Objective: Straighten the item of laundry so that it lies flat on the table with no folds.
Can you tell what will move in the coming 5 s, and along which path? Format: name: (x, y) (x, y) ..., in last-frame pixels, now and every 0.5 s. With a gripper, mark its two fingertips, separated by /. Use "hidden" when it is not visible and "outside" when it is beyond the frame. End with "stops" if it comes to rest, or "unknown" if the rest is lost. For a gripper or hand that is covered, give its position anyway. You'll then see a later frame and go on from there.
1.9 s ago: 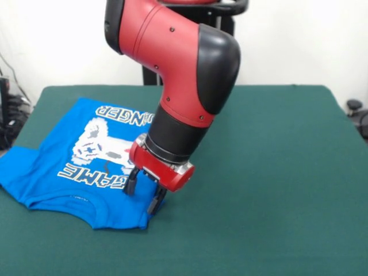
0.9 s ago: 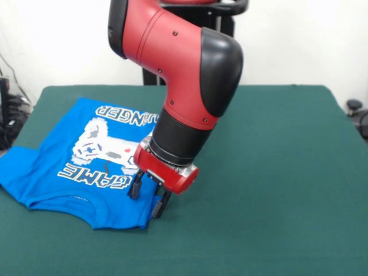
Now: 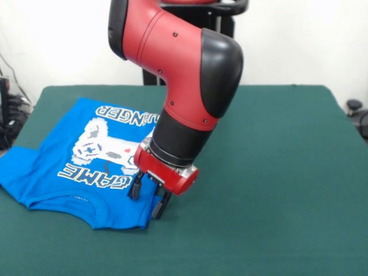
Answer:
gripper: (153, 217)/(135, 203) (152, 219)/(135, 205) (153, 219)/(135, 205) (153, 221)/(136, 205) (153, 221)/(136, 206) (153, 221)/(136, 205) (153, 221)/(137, 205) (153, 220)/(137, 205) (153, 220)/(137, 204) (154, 212)/(138, 197) (153, 203)/(138, 187)

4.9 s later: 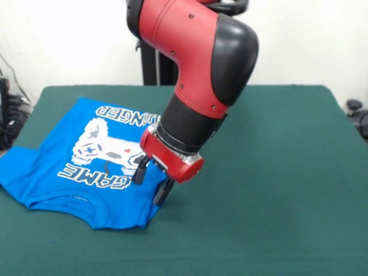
gripper: (154, 204)/(138, 189) (157, 203)/(141, 187) (163, 199)/(147, 184) (172, 185)/(157, 170) (170, 181)/(156, 166) (167, 180)/(153, 165) (164, 173)/(150, 158) (162, 172)/(148, 157) (153, 173)/(140, 157) (138, 178)/(125, 161) (138, 181)/(125, 164)

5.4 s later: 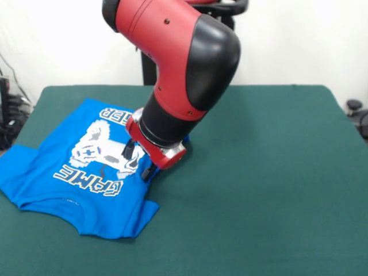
gripper: (141, 180)/(127, 163) (141, 179)/(127, 162) (144, 186)/(128, 169) (145, 191)/(129, 174) (147, 196)/(130, 179) (148, 201)/(131, 184) (146, 207)/(129, 190) (147, 211)/(131, 194) (147, 211)/(131, 194) (146, 212)/(131, 196) (144, 216)/(128, 199)

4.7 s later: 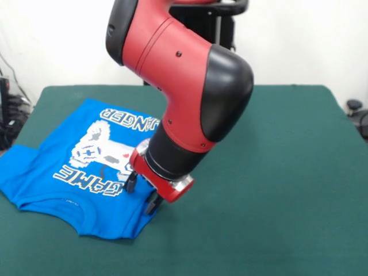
gripper: (145, 214)/(129, 197) (144, 216)/(128, 199) (144, 216)/(130, 197) (144, 216)/(131, 197) (145, 216)/(131, 197) (146, 217)/(132, 198) (153, 218)/(139, 200) (157, 219)/(143, 199) (159, 220)/(146, 200) (160, 220)/(148, 200) (168, 222)/(155, 202)

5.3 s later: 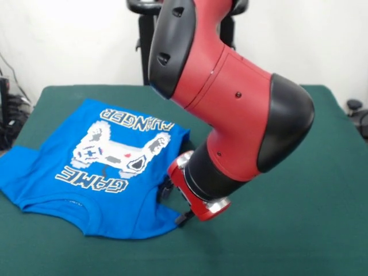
gripper: (176, 223)/(163, 203) (182, 224)/(169, 204) (187, 226)/(175, 205) (191, 227)/(179, 206) (196, 227)/(183, 207) (201, 229)/(188, 208) (210, 226)/(197, 205) (225, 213)/(212, 192) (221, 197)/(208, 176) (203, 192)/(191, 171) (193, 198)/(181, 177)

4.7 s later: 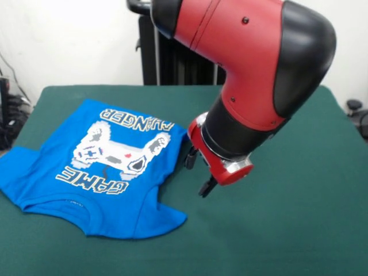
gripper: (200, 193)/(188, 172) (191, 200)/(179, 179) (191, 202)/(179, 181) (183, 198)/(171, 177) (173, 195)/(162, 174) (171, 191)/(159, 171) (170, 191)/(159, 171) (161, 189)/(150, 169) (140, 184)/(130, 163) (123, 189)/(113, 167) (126, 200)/(115, 179)

